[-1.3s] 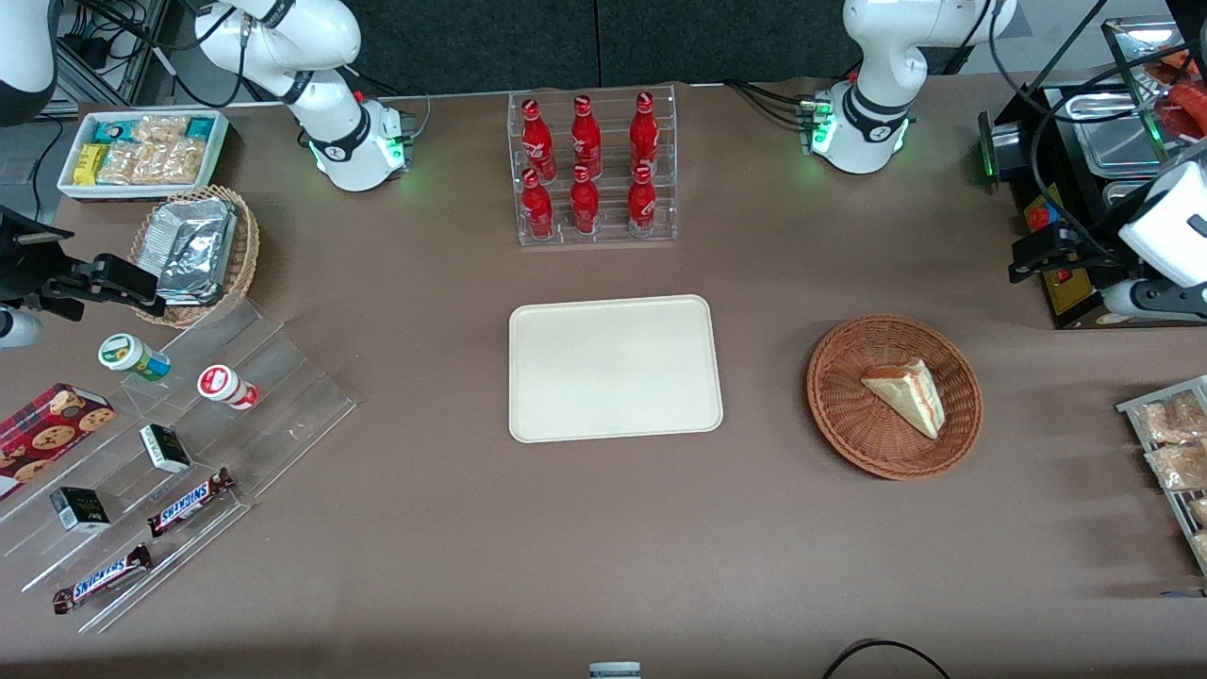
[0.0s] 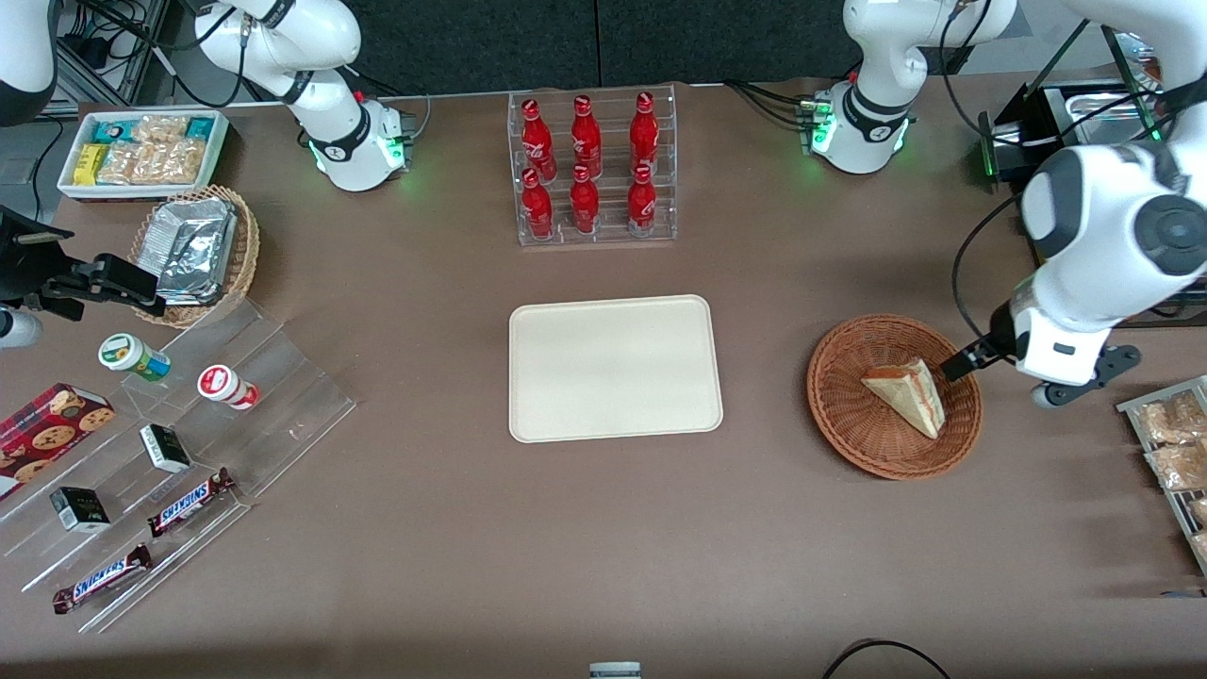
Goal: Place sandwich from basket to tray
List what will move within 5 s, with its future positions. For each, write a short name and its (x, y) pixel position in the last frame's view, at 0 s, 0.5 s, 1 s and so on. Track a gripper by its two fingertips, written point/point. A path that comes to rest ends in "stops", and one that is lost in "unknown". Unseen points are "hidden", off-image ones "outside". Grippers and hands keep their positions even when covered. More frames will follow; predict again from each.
triangular sandwich: (909, 394) (909, 394) (909, 394) (913, 390) (919, 385) (902, 379) (801, 370) (699, 361) (619, 355) (614, 357) (608, 360)
gripper: (950, 373)/(1001, 346) (926, 384)/(960, 348) (905, 389)/(937, 354) (895, 401)/(925, 367) (900, 395)/(913, 380) (931, 356)/(938, 351) (810, 312)/(819, 309) (668, 312)/(677, 312) (610, 336)/(618, 336) (602, 340)/(610, 340) (592, 347)/(633, 345)

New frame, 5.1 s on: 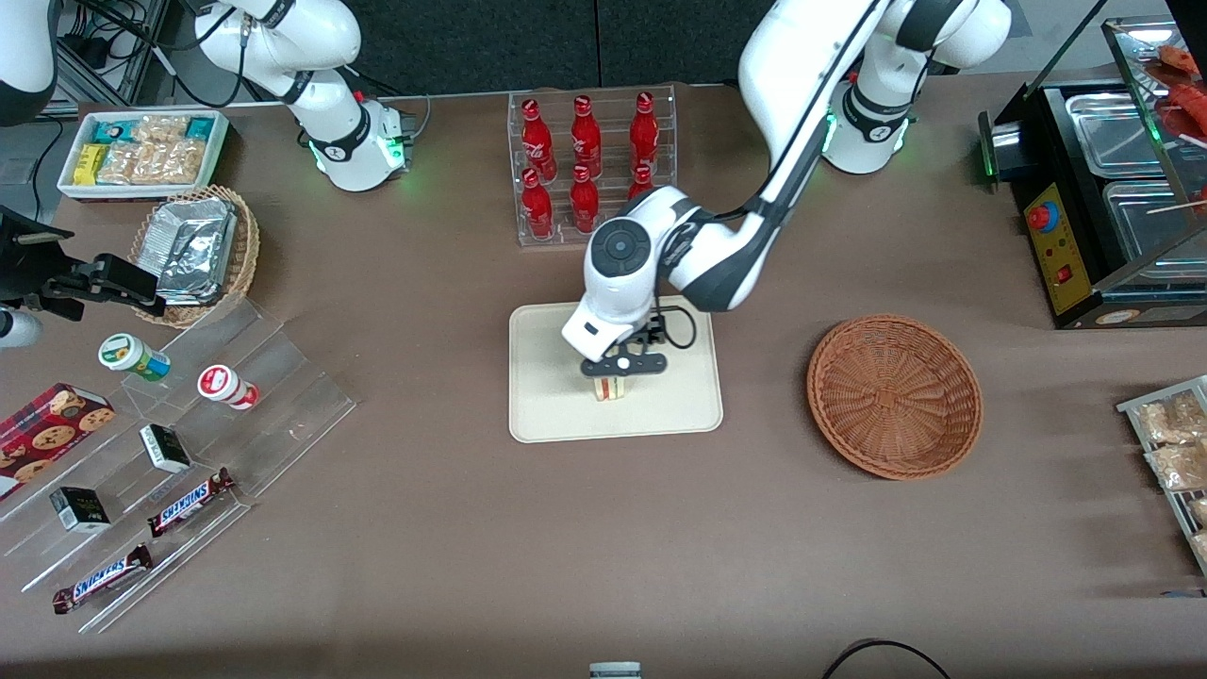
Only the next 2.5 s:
gripper: (596, 351)/(642, 347) (671, 345)/(731, 330) (816, 331)/(883, 315) (956, 276)/(1031, 276) (1022, 252)/(1102, 258) (1010, 250)/(1089, 254)

